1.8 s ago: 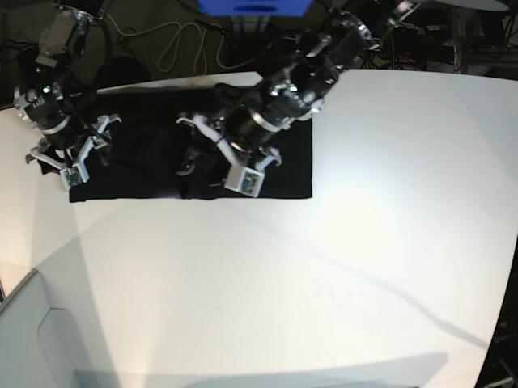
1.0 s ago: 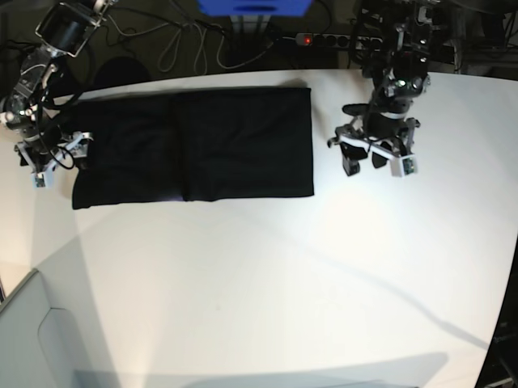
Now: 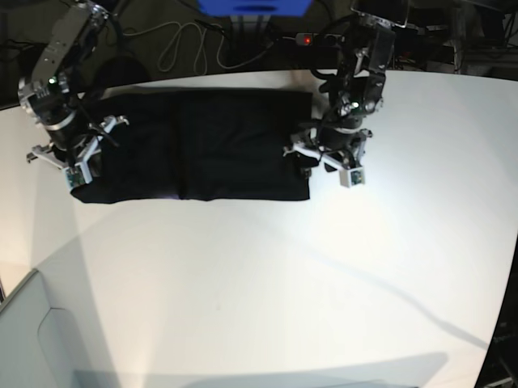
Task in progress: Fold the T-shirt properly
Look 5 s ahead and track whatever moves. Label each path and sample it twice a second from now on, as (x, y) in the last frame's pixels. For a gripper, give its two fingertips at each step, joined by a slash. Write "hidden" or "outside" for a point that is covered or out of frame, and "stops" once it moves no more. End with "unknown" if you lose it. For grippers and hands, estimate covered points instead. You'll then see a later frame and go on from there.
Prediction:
black T-shirt with sun print: (191, 145) (214, 149) (236, 153) (253, 155) (259, 154) (259, 152) stops
robot's left gripper: (337, 163)/(314, 169) (336, 165)/(313, 171) (338, 166)/(315, 172) (371, 162)/(348, 170) (356, 157)/(345, 162) (375, 142)/(364, 146) (425, 136)/(416, 142) (427, 135)/(417, 142) (428, 137)/(418, 143) (404, 166)/(383, 177) (323, 159)/(298, 164)
robot's right gripper: (89, 179)/(86, 180) (223, 184)/(220, 186) (276, 178)/(274, 180) (277, 199)/(275, 201) (309, 182)/(307, 185) (304, 175)/(302, 177) (303, 167)/(276, 202) (269, 141)/(242, 169) (314, 100)/(298, 139) (262, 147)/(236, 180) (196, 167)/(165, 191)

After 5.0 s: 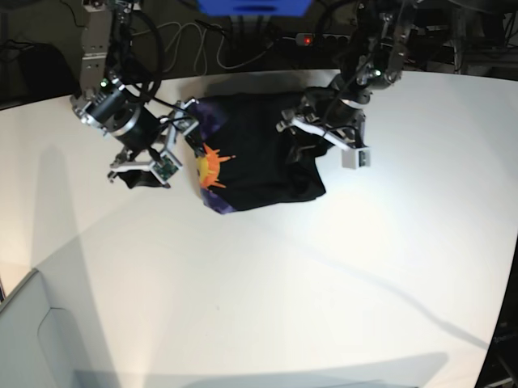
black T-shirt with sun print: (257, 150) (257, 150) (257, 150) (257, 148) (257, 148) (257, 148) (255, 149) (239, 154) (217, 159) (216, 152) (218, 145)
robot's left gripper: (323, 159)/(298, 164) (319, 155)/(296, 162) (339, 151)/(316, 159) (324, 148)/(304, 159) (331, 152)/(310, 162) (343, 143)/(324, 155) (322, 147)/(312, 152) (313, 167)/(309, 169) (259, 202)/(255, 199) (217, 201)/(217, 196) (215, 217)/(214, 189)
robot's right gripper: (196, 167)/(165, 191) (195, 164)/(163, 188) (193, 158)/(163, 181) (192, 158)/(162, 181) (190, 159)/(160, 182) (190, 160)/(160, 183) (190, 159)/(159, 182) (164, 170)/(132, 190) (117, 172)/(83, 183) (110, 164)/(75, 172) (110, 163)/(75, 172)

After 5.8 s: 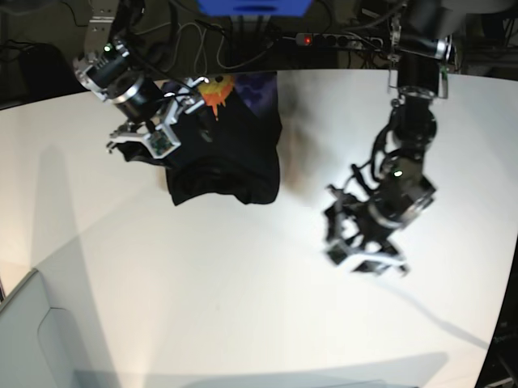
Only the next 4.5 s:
robot's left gripper: (355, 275)/(333, 253) (464, 196)/(439, 185) (467, 167)/(442, 157) (459, 146)/(434, 136) (461, 128)/(436, 119) (459, 126)/(434, 116) (458, 126)/(432, 116) (455, 119)/(430, 110) (444, 58)/(444, 58) (388, 13)/(388, 13)
robot's right gripper: (200, 151)/(164, 171) (198, 138)/(197, 138) (197, 128)/(197, 129) (267, 105)/(266, 106) (269, 115)/(269, 116) (268, 120)/(268, 120) (200, 143)/(199, 144) (177, 135)/(176, 136) (130, 102)/(129, 102) (108, 29)/(107, 29)

